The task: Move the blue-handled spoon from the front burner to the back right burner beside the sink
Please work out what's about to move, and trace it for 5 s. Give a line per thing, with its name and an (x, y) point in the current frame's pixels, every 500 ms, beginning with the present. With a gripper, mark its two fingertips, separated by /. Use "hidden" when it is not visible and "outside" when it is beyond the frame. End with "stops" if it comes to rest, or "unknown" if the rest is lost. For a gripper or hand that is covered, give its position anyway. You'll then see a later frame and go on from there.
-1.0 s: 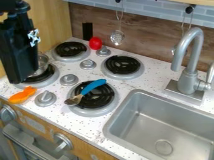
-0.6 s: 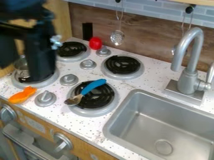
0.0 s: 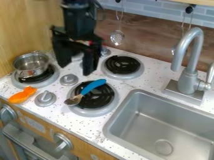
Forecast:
blue-handled spoon: (85, 92) (85, 92) (85, 92) (85, 92) (84, 92) (83, 86) (81, 77) (82, 67) (96, 60) (112, 69) (121, 71)
black robot gripper: (63, 66)/(87, 74) (82, 71)/(101, 80) (86, 75)/(101, 83) (84, 79)/(97, 87) (86, 86)/(97, 92) (85, 81)/(94, 85) (83, 72)/(92, 76) (82, 62)/(92, 64) (91, 56)/(103, 56) (107, 66)/(117, 66) (115, 68)/(125, 68)

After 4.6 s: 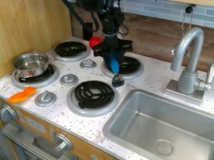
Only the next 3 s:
blue-handled spoon: (115, 70) (122, 71) (128, 73) (133, 78) (134, 82) (134, 86) (134, 89)
black robot gripper: (110, 68)/(120, 68) (116, 68)/(127, 68) (119, 68)/(133, 67) (118, 68)/(138, 68) (115, 64)/(136, 64) (112, 59)/(133, 59) (110, 56)/(132, 56)

